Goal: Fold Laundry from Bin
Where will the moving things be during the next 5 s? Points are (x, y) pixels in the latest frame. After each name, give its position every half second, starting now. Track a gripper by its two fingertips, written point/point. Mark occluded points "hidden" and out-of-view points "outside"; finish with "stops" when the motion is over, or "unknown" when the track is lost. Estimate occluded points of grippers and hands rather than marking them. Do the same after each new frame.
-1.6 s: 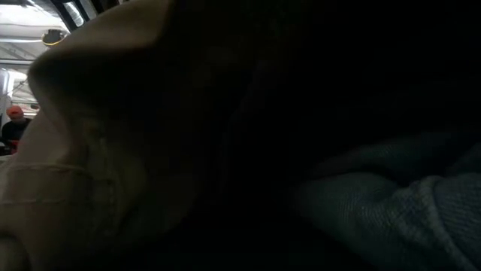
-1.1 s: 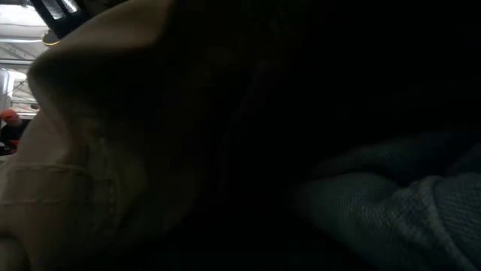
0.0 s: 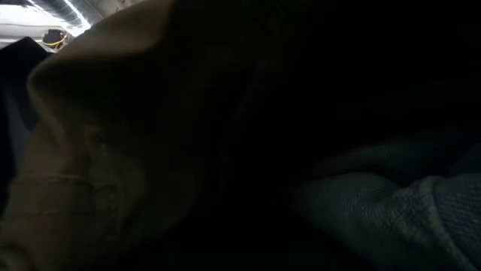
khaki pants: (150, 125) (144, 127) (143, 122) (150, 114) (160, 107) (165, 117) (170, 131) (173, 141) (173, 145) stops
left gripper: (38, 196)/(53, 188) (31, 199)/(43, 191) (33, 190)/(44, 186) (47, 157)/(57, 154) (64, 117)/(72, 117) (72, 110)/(79, 110) (78, 112)/(84, 112) (79, 114)/(87, 113) (81, 105)/(89, 103) (71, 88)/(79, 85) (51, 96)/(64, 92)
right gripper: outside outside outside outside outside outside outside (286, 119)/(294, 119) (282, 129)/(289, 129) (282, 133)/(289, 133) (282, 134)/(289, 134)

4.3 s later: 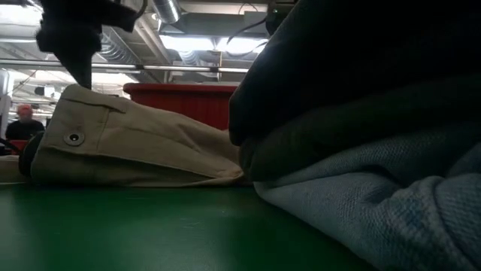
khaki pants: (173, 147) (173, 147) (173, 147) (173, 149) (167, 152) stops
left gripper: (87, 92)/(92, 89) (47, 83)/(61, 79) (57, 117)/(69, 111) (74, 126)/(92, 119) (57, 132)/(68, 128) (54, 132)/(63, 129) (58, 133)/(66, 130) (59, 133)/(67, 130) (60, 133)/(68, 130) (58, 133)/(66, 130) (55, 133)/(64, 130)
right gripper: (282, 132)/(289, 132) (282, 134)/(289, 134) (282, 134)/(289, 134) (282, 134)/(289, 134) (278, 135)/(286, 135) (267, 147)/(274, 147) (286, 147)/(293, 147) (293, 147)/(301, 147) (293, 147)/(301, 147) (297, 147)/(304, 147) (300, 147)/(307, 147)

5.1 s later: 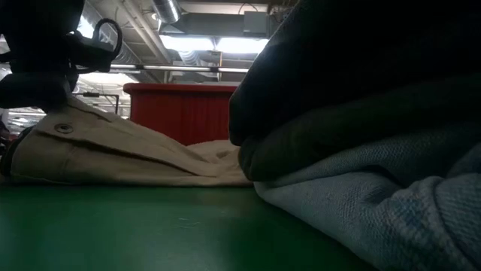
khaki pants: (165, 154) (162, 152) (162, 151) (162, 153) (162, 153) (159, 155) (154, 158) (150, 160) stops
left gripper: (55, 133)/(64, 130) (37, 131)/(48, 126) (33, 122)/(47, 117) (56, 105)/(67, 101) (107, 91)/(114, 87) (102, 108)/(109, 104) (60, 147)/(71, 142) (39, 173)/(52, 167) (102, 150)/(112, 145) (164, 127)/(172, 123) (202, 117)/(208, 114)
right gripper: (301, 147)/(308, 147) (316, 142)/(323, 142) (316, 139)/(323, 139) (311, 135)/(319, 135) (301, 125)/(309, 125) (287, 129)/(295, 128) (272, 143)/(280, 142) (260, 152)/(269, 150) (264, 141)/(272, 139) (268, 131)/(276, 128) (270, 126)/(277, 124)

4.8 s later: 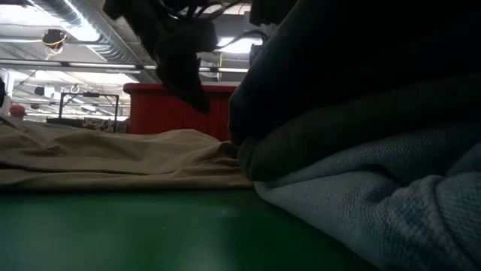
left gripper: (202, 113)/(208, 110) (202, 124)/(207, 121) (202, 135)/(206, 132) (199, 139)/(204, 136) (197, 141)/(202, 138) (194, 143)/(200, 140) (167, 126)/(172, 124) (144, 125)/(148, 123) (96, 152)/(104, 149) (94, 153)/(102, 150) (109, 132)/(116, 129)
right gripper: (271, 124)/(278, 122) (269, 129)/(276, 127) (267, 134)/(275, 132) (265, 140)/(272, 137) (262, 145)/(270, 142) (260, 150)/(267, 147) (254, 128)/(262, 126) (250, 136)/(258, 134) (248, 155)/(256, 153) (254, 155)/(262, 153) (259, 137)/(267, 135)

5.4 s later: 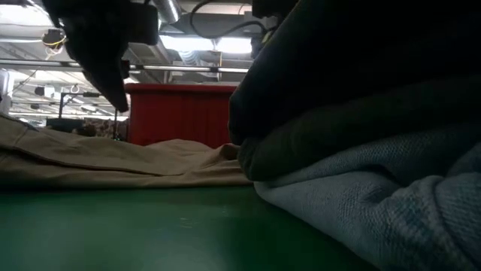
left gripper: (121, 112)/(127, 110) (113, 132)/(119, 129) (90, 163)/(107, 152) (61, 164)/(80, 152) (71, 132)/(91, 133) (91, 91)/(111, 109) (101, 66)/(113, 74) (103, 52)/(109, 49) (98, 49)/(106, 46) stops
right gripper: (263, 120)/(271, 118) (267, 128)/(274, 126) (274, 160)/(286, 156) (306, 161)/(317, 156) (303, 144)/(314, 139) (292, 121)/(303, 117) (272, 87)/(286, 83) (184, 61)/(197, 63) (69, 75)/(80, 84) (64, 119)/(77, 124) (60, 163)/(74, 164)

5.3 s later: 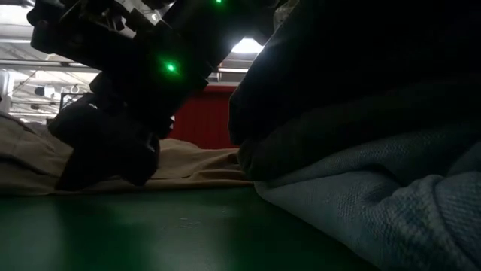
khaki pants: (141, 163) (138, 155) (135, 148) (141, 141) (143, 138) (143, 138) (140, 137) (135, 123) (130, 106) (126, 112) (132, 119)
left gripper: (94, 51)/(104, 48) (92, 53)/(100, 50) (89, 55)/(95, 51) (26, 72)/(27, 63) (0, 90)/(10, 81) (0, 111)/(16, 103) (0, 111)/(6, 105) outside outside outside outside
right gripper: (57, 189)/(72, 188) (91, 159)/(102, 161) (124, 129)/(132, 135) (148, 117)/(155, 122) (157, 112)/(164, 116) (158, 112)/(164, 116) (155, 111)/(162, 116) (148, 84)/(157, 89) (140, 49)/(151, 55) (140, 57)/(150, 63) (155, 75)/(165, 81)

